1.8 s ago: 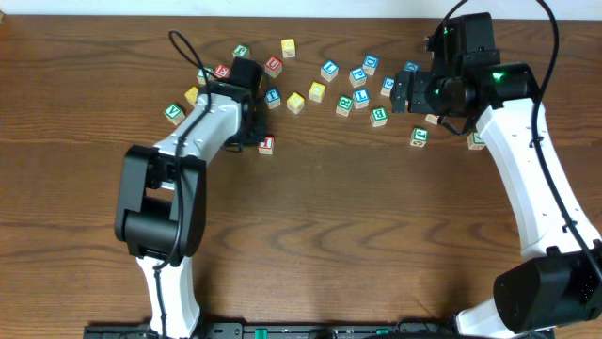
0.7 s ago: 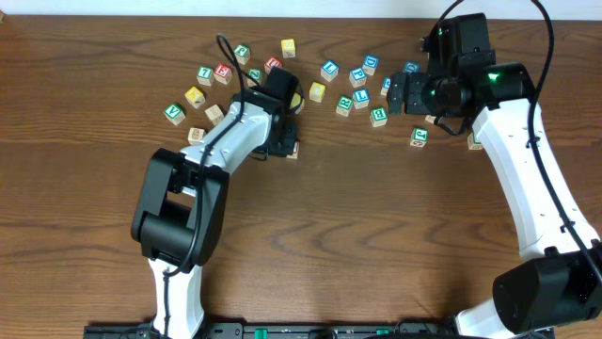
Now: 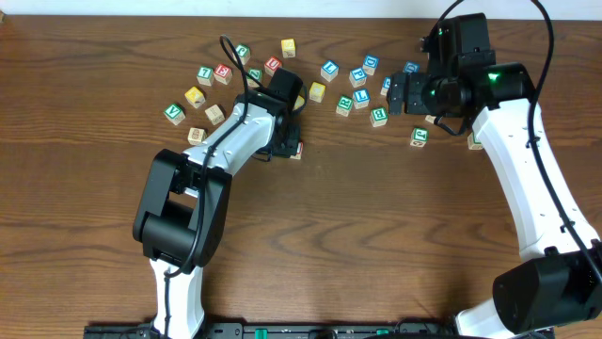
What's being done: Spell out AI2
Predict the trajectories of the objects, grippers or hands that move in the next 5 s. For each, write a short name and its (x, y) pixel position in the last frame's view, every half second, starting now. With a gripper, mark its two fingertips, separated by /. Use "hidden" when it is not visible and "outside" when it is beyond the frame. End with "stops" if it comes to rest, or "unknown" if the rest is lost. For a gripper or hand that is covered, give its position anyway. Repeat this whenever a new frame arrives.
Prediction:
robot's left gripper: (274, 146)/(285, 147) (272, 148)/(285, 149) (267, 147)/(287, 149) (238, 115)/(260, 115) (221, 110)/(244, 109) (208, 110)/(234, 108) stops
robot's right gripper: (389, 96)/(436, 99) (389, 96)/(436, 99) (389, 96)/(436, 99) (389, 96)/(436, 99) (385, 94)/(430, 97) (407, 62)/(447, 75) (407, 71)/(443, 86) (412, 78)/(439, 90) (406, 93)/(428, 103) (408, 88)/(428, 98) (406, 88)/(424, 96)

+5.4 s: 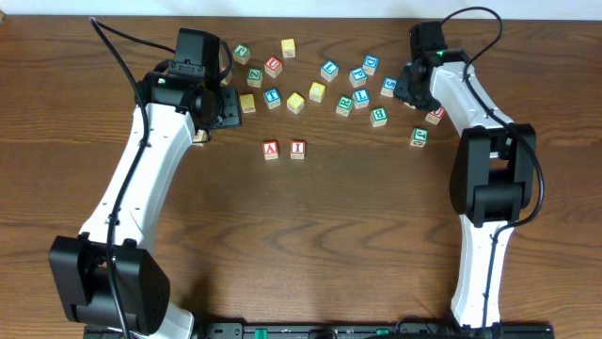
blue number 2 block: (413, 98) (411, 97) (406, 95) (377, 109) (343, 137) (330, 146) hidden hidden hidden (329, 148) (329, 148)
robot's right gripper: (407, 93)/(423, 100) (412, 92)/(419, 95) (404, 94)/(411, 95) (376, 100)/(383, 101) (334, 140)/(341, 139) (327, 143)/(334, 143) (325, 143)/(332, 142) (326, 145)/(333, 144) (322, 145)/(335, 143) (320, 142)/(334, 140) (336, 129)/(352, 128)

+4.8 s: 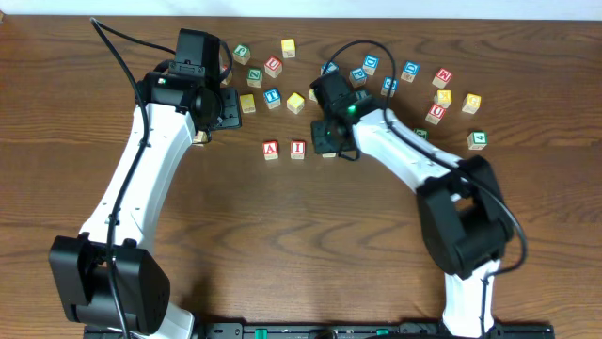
red letter A block: (271, 150) (271, 150) (271, 150) (272, 150) (274, 150) (282, 149) (289, 149) (295, 150) stops
robot's left gripper: (208, 114)/(234, 112) (215, 128)/(234, 125) (240, 144)/(252, 143) (246, 149)/(253, 149) (260, 150)/(266, 150) (269, 149)/(275, 149) (277, 148)/(283, 148) (283, 147)/(289, 147) (282, 146)/(289, 147) (281, 147)/(287, 147) (274, 144)/(280, 145)
robot's right gripper: (322, 141)/(337, 139) (351, 132)/(365, 133) (349, 145)/(360, 146) (342, 147)/(353, 147) (342, 148)/(354, 148) (342, 148)/(354, 148) (337, 150)/(348, 150) (333, 147)/(345, 147) (331, 147)/(343, 147) (331, 148)/(344, 148) (338, 140)/(351, 141)

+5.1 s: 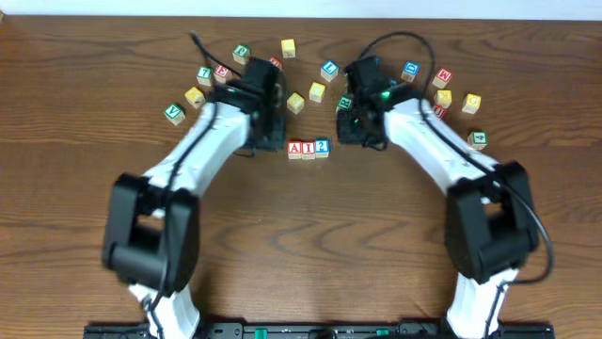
robot's left gripper: (266, 137)/(273, 138) (168, 89)/(195, 86) (145, 107)/(199, 100) stops
robot's right gripper: (343, 133)/(357, 134) (399, 103)/(418, 105) (407, 96)/(459, 99) (417, 100)/(471, 104) (425, 122)/(481, 127) (457, 84)/(517, 92) (471, 131)/(527, 140) (455, 179)/(506, 186) (446, 189)/(495, 194) stops

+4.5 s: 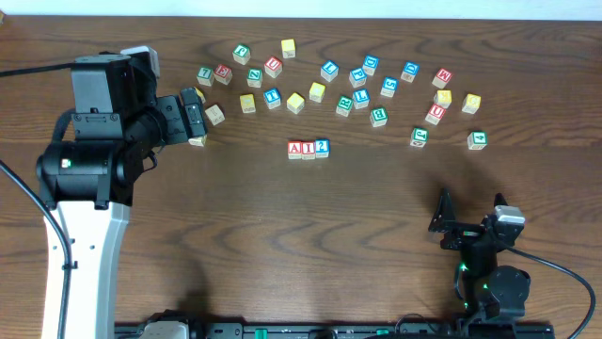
robot's left gripper: (145, 107)/(199, 101) (145, 109)/(199, 102) (115, 111)/(178, 114) (139, 185)/(193, 185) (144, 193)/(197, 192) stops

